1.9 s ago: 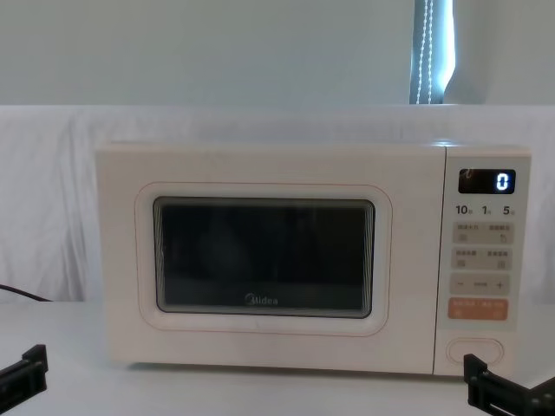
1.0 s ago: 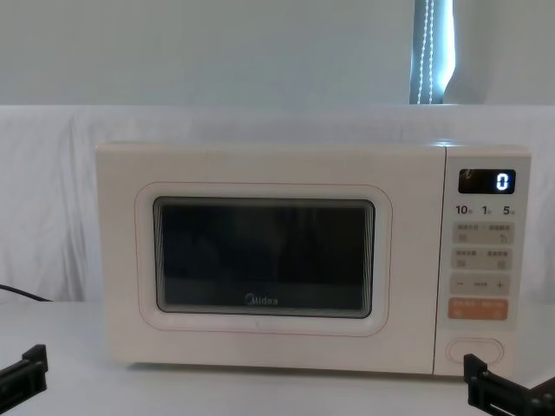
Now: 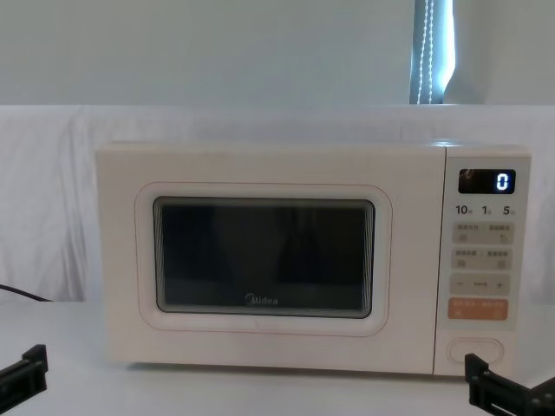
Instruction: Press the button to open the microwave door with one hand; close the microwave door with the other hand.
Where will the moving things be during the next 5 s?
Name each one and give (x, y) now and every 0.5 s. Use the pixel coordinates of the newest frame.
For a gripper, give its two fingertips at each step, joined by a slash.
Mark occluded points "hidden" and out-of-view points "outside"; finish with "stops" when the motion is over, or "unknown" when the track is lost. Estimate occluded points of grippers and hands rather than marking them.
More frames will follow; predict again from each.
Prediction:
right gripper: (471, 362)/(553, 351) (488, 358)/(543, 349) (502, 356)/(535, 350) (515, 356)/(529, 352) (515, 349)/(525, 347) (514, 346)/(525, 344) (496, 349)/(506, 346) (477, 350)/(487, 347) (468, 355)/(477, 353) stops

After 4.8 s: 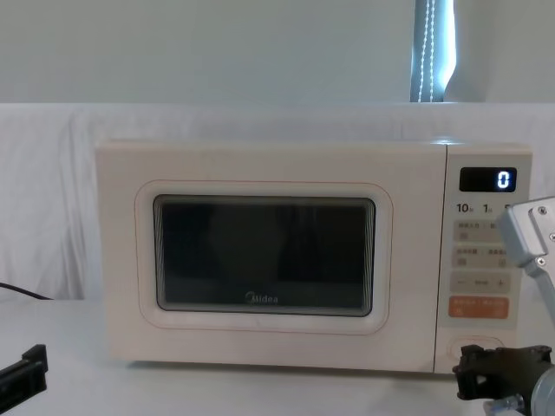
cream microwave door: (271, 257) (271, 257) (271, 257) (271, 257) (271, 257) (271, 257) (269, 265) (242, 283) (173, 290) (148, 287) (146, 286)
right gripper: (465, 354)/(474, 352) (467, 353)/(476, 351) (469, 352)/(478, 351) (471, 352)/(480, 350) (471, 352)/(480, 350) (470, 350)/(479, 348) (469, 347)/(477, 346) (468, 345)/(476, 344) (471, 348)/(480, 346) (474, 346)/(482, 345) (474, 341)/(483, 341)

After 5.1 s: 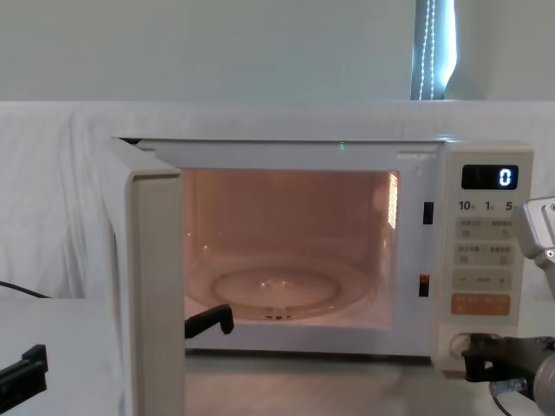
left gripper: (41, 355)/(0, 348) (41, 355)/(0, 348) (41, 355)/(0, 348) (41, 355)/(0, 348) (41, 355)/(0, 348) (41, 355)/(0, 348) (41, 355)/(0, 348) (37, 355)/(0, 348) (32, 354)/(0, 348) (23, 354)/(0, 349) outside
right gripper: (473, 341)/(483, 340) (494, 338)/(504, 337) (515, 336)/(525, 334) outside outside outside outside outside outside outside outside

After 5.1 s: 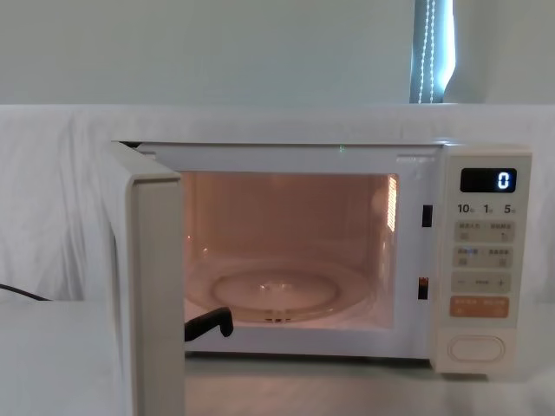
cream microwave door: (146, 286) (146, 286) (146, 286) (146, 286) (146, 286) (146, 286) (146, 286) (175, 286) (223, 285) (242, 280) (261, 276)
left gripper: outside outside outside outside outside outside (71, 210)/(0, 212) (134, 204)/(0, 208) (186, 199)/(4, 212) (215, 196)/(51, 206) (244, 193)/(97, 200)

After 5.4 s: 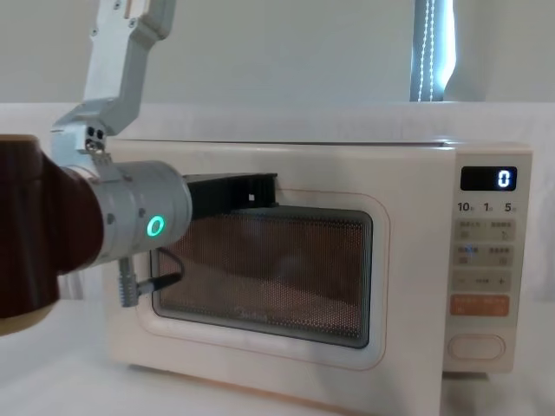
cream microwave door: (277, 272) (276, 267) (276, 262) (275, 259) stops
left gripper: (267, 190)/(134, 195) (275, 189)/(151, 193) (283, 187)/(167, 191) (289, 184)/(173, 187) (290, 181)/(176, 185) (290, 181)/(177, 185) (290, 178)/(176, 182) (292, 175)/(173, 178) (292, 168)/(149, 172) (260, 187)/(67, 192) (192, 230)/(30, 228)

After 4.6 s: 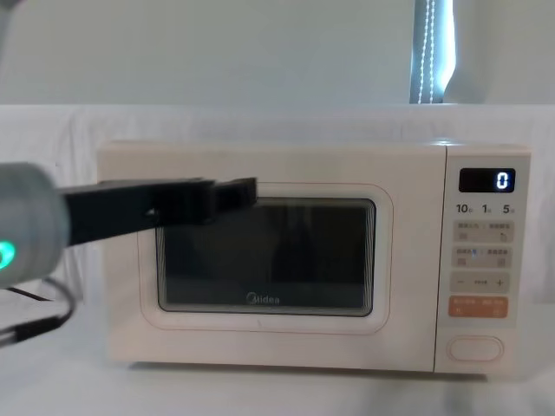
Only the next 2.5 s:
left gripper: (252, 192)/(48, 198) (177, 239)/(26, 236) (102, 287)/(4, 274) (72, 325)/(0, 311) (74, 321)/(0, 307) (75, 320)/(0, 306)

